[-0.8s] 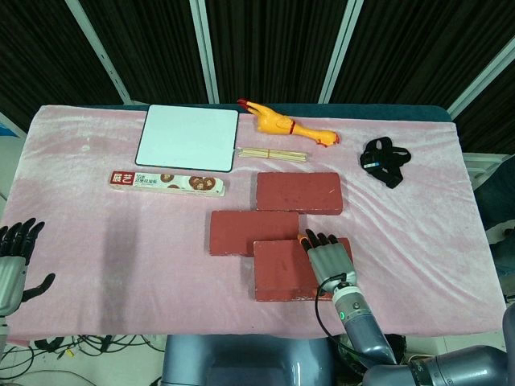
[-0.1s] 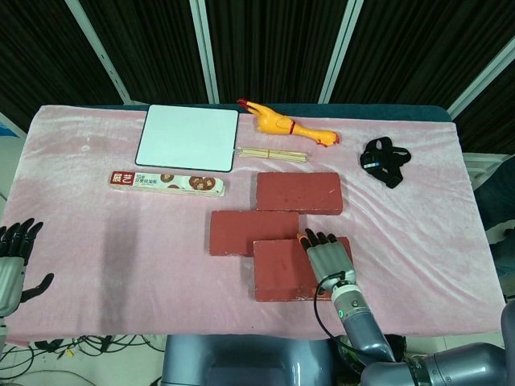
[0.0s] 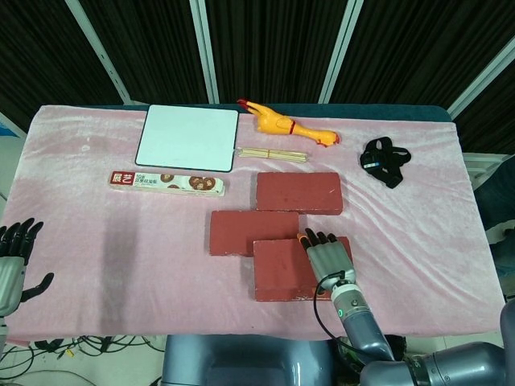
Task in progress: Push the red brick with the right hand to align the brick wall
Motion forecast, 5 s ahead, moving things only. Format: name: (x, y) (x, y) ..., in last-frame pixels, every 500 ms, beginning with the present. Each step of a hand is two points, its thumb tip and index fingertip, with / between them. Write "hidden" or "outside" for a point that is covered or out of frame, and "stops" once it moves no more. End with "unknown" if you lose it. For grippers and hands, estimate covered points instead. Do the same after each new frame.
red brick: (304, 264) (305, 262) (299, 260) (311, 240) (356, 222) (359, 227) (360, 230) (359, 232) (356, 231) (353, 231) (351, 232)
right robot hand: (319, 291)/(299, 235) (317, 291)/(299, 234) (311, 287)/(294, 232) (324, 269)/(309, 213) (368, 253)/(354, 195) (369, 256)/(356, 200) (369, 257)/(356, 203) (368, 258)/(354, 205) (365, 257)/(352, 205) (362, 256)/(349, 205) (360, 257)/(347, 205)

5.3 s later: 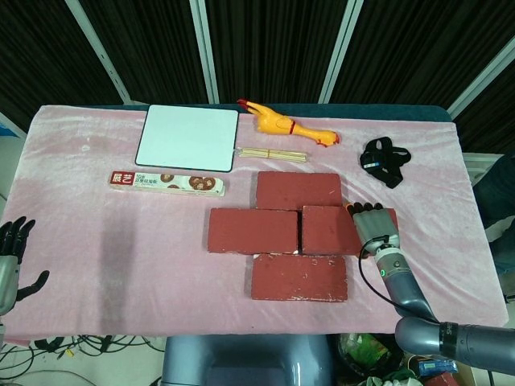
right robot hand: (360, 257)/(347, 204) (356, 257)/(343, 206) (356, 258)/(342, 207) (356, 259)/(342, 208) (356, 260)/(343, 209) (354, 260)/(342, 209) (352, 260)/(340, 208) (352, 260)/(338, 208) (361, 255)/(349, 202) (391, 258)/(387, 204) (415, 273)/(418, 218)

